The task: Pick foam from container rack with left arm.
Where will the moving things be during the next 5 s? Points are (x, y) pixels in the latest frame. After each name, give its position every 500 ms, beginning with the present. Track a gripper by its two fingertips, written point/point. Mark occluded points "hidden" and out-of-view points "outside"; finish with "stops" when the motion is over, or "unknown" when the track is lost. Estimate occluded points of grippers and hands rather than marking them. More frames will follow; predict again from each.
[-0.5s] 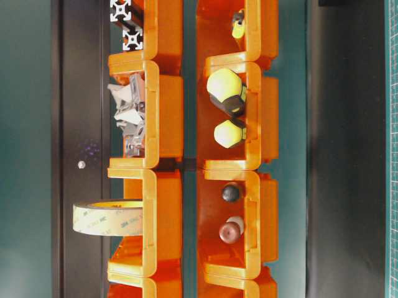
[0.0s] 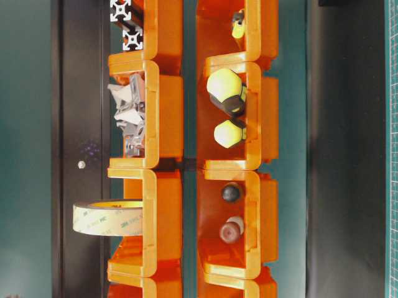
roll of 3M foam tape: (121, 217) (121, 217) (121, 217) (121, 217) (121, 217) (98, 212) (44, 198) (40, 199) (121, 219) (255, 225) (304, 214)
black robot gripper: outside outside (5, 238)/(61, 265) (36, 216)/(88, 248) (59, 193)/(107, 232) (62, 184)/(108, 230) outside outside outside (244, 202)/(256, 215) (251, 197)/(266, 210)

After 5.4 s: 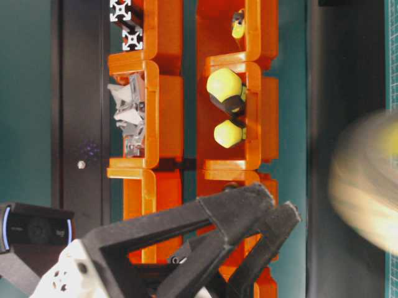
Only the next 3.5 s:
black robot gripper: (269, 194)/(295, 211) (266, 184)/(291, 205) outside outside outside outside outside outside

